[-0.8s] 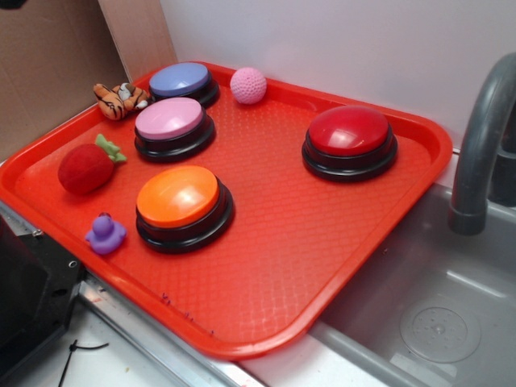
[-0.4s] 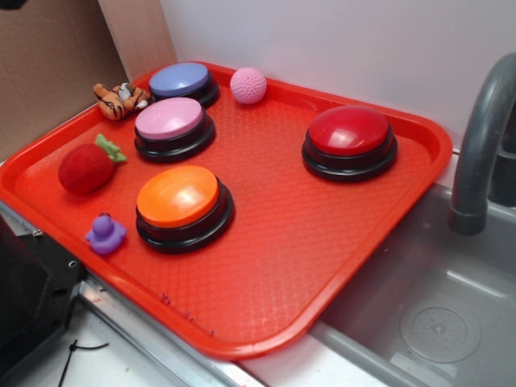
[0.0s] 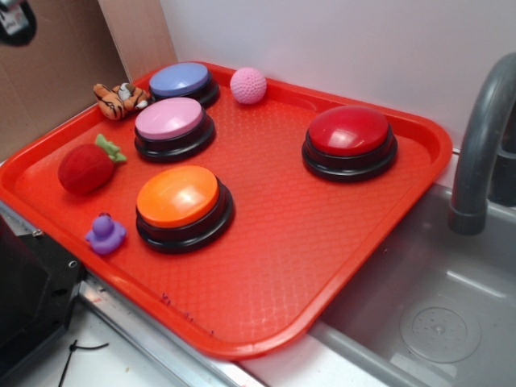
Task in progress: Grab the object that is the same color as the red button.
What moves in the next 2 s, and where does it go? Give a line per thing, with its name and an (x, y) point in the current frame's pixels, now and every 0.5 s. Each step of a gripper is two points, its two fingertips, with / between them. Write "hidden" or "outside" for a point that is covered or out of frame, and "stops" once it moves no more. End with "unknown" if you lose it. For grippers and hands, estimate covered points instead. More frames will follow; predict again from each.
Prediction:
robot's right gripper: outside/(22, 34) outside/(48, 89) (40, 122)/(89, 130) (75, 157)/(118, 163) (77, 173)/(116, 180)

